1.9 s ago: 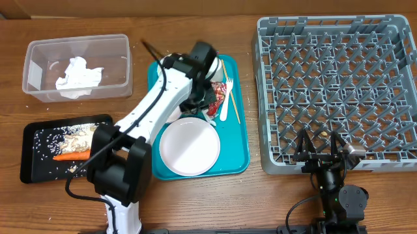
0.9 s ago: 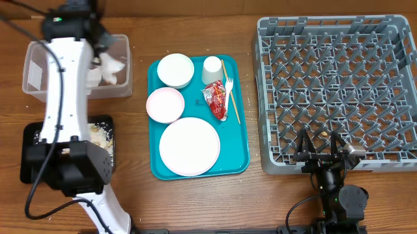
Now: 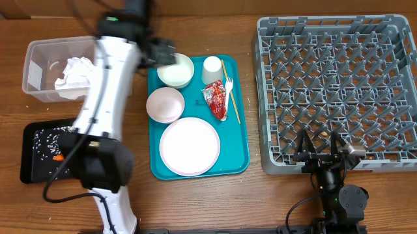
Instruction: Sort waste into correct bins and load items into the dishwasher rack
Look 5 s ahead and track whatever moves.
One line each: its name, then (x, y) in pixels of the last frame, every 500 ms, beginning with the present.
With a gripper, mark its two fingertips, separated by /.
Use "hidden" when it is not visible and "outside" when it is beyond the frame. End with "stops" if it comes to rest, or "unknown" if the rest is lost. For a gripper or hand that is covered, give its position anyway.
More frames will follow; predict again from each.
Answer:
red snack wrapper: (215, 99) (215, 99) (215, 99) (215, 99) (215, 99) (215, 99) (215, 99) (215, 103) (214, 109) (96, 63) (89, 73)
robot's left gripper: (144, 70)/(176, 63) (192, 101)/(222, 97) (208, 111)/(236, 105) (209, 112)/(235, 105) (208, 111)/(232, 105) (209, 116)/(229, 111) (213, 109)/(224, 107) (219, 110)/(219, 110) (214, 108)/(214, 108) (127, 67)/(127, 67) (67, 90)/(86, 64)

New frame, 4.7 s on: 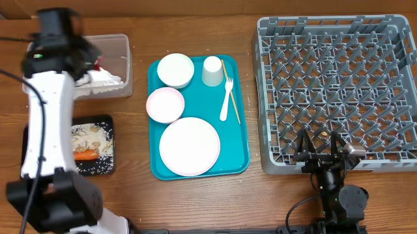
red snack wrapper: (96, 63) (84, 80) hidden hidden hidden (83, 82) stops
robot's left gripper: (79, 64)/(86, 56) (76, 90)/(96, 67) (117, 91)/(147, 74) (63, 135)/(81, 101) (60, 139)/(78, 104) (59, 134)/(76, 100) stops
robot's right gripper: (303, 130)/(332, 132) (303, 130)/(332, 132) (303, 130)/(332, 132) (303, 130)/(332, 132) (303, 130)/(332, 132) (277, 147)/(290, 136) (277, 172)/(282, 145) (270, 123)/(288, 112) (196, 131)/(226, 122) (202, 141)/(231, 136) (213, 142)/(221, 141)

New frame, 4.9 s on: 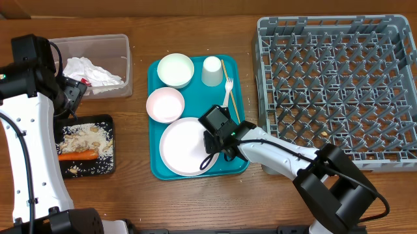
large pale pink plate: (190, 146) (194, 146) (218, 122) (324, 61) (369, 41) (369, 49) stops
robot's right gripper: (211, 141)/(221, 139) (224, 141)/(224, 141) (253, 112)/(253, 112) (380, 57)/(380, 57) (409, 49)/(409, 49) (413, 39)/(414, 39) (389, 44)/(403, 43) (278, 41)/(314, 34) (183, 67)/(212, 56) (193, 64)/(221, 58) (196, 61)/(224, 56)

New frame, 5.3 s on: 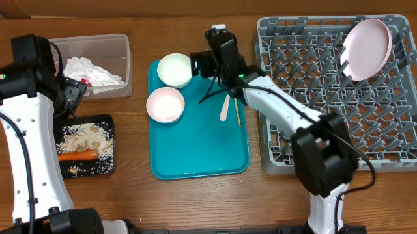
white cup: hidden hidden hidden (217, 64) (279, 41) (329, 50) (333, 62) (327, 65) (324, 61) (321, 56) (317, 50)
robot's right gripper: (193, 57)/(221, 53) (208, 55)/(236, 53) (204, 64)/(230, 62) (211, 62)/(227, 60) (267, 24)/(289, 27) (339, 39)/(365, 52) (333, 43)/(363, 56) (317, 49)/(345, 61) (320, 56)/(341, 65) (336, 71)/(339, 73) (325, 55)/(329, 57)

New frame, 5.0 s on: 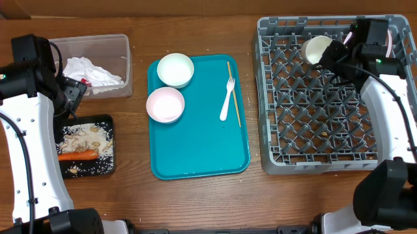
white cup: (317, 50) (298, 68) (285, 67) (291, 70) (322, 60) (311, 83) (312, 84) hidden (314, 83) stops
robot's right gripper: (325, 55)/(329, 57) (316, 52)/(331, 63) (285, 60)/(303, 67) (303, 75)/(309, 77) (361, 64)/(361, 64) (334, 74)/(342, 77) (313, 77)/(322, 80) (243, 69)/(255, 72) (215, 103)/(225, 105) (221, 101)/(231, 103) (223, 103)/(232, 104)

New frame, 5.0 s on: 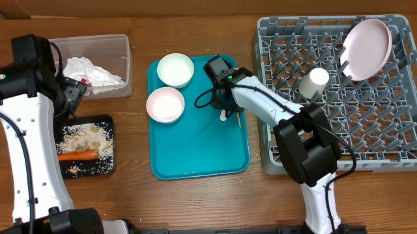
white plastic fork: (227, 99) (231, 103) (214, 89) (213, 82) stops
robot's right gripper: (223, 103)/(232, 104) (232, 104)/(234, 105) (262, 53)/(264, 53) (227, 69)/(236, 69) (179, 105)/(188, 104) (185, 102)/(195, 103) (189, 112)/(191, 112) (230, 118)/(230, 118) (319, 102)/(320, 102) (400, 122)/(400, 122) outside

